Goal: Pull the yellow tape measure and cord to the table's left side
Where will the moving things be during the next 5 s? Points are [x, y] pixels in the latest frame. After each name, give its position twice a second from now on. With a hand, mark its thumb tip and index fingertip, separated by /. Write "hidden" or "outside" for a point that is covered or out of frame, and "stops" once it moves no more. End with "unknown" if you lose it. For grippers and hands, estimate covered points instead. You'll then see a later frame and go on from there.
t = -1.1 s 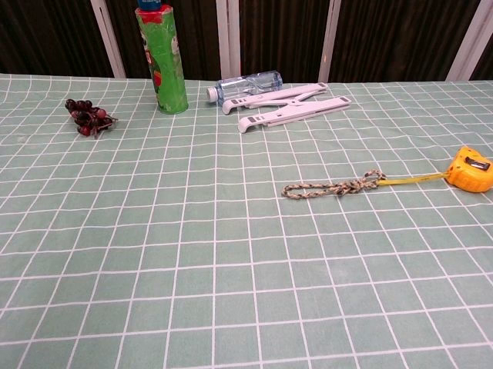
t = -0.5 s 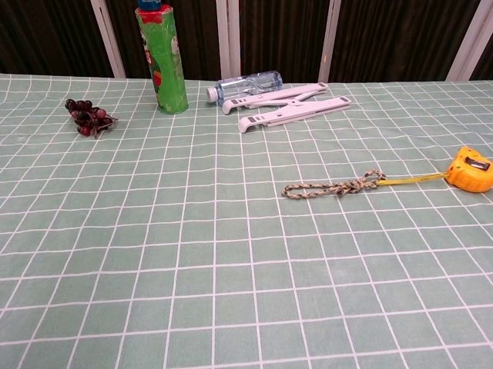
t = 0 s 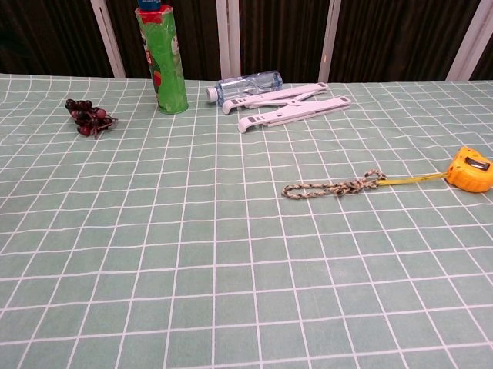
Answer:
yellow tape measure: [469, 171] [469, 171] [469, 171] [469, 171] [469, 171] [469, 171] [469, 171] [469, 171] [442, 172] [373, 175] [204, 181]
braided knotted cord: [337, 186] [337, 186] [337, 186] [337, 186] [337, 186] [337, 186] [338, 186] [340, 181] [313, 160] [243, 131] [67, 103]
left robot hand: outside [153, 117]/[178, 82] [249, 153]/[261, 134] [283, 181]/[291, 169] [293, 197]/[299, 185] [297, 203]/[301, 193] [296, 202]/[300, 194] [295, 192]/[298, 185] [265, 159]/[269, 152] [191, 113]/[198, 105] [0, 68]/[5, 58]

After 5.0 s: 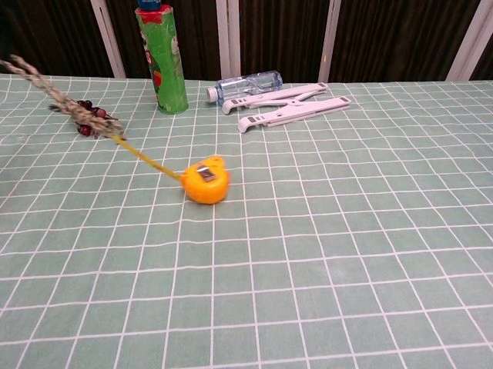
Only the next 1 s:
yellow tape measure: [204, 181] [98, 185] [76, 185]
braided knotted cord: [67, 103] hidden [2, 185]

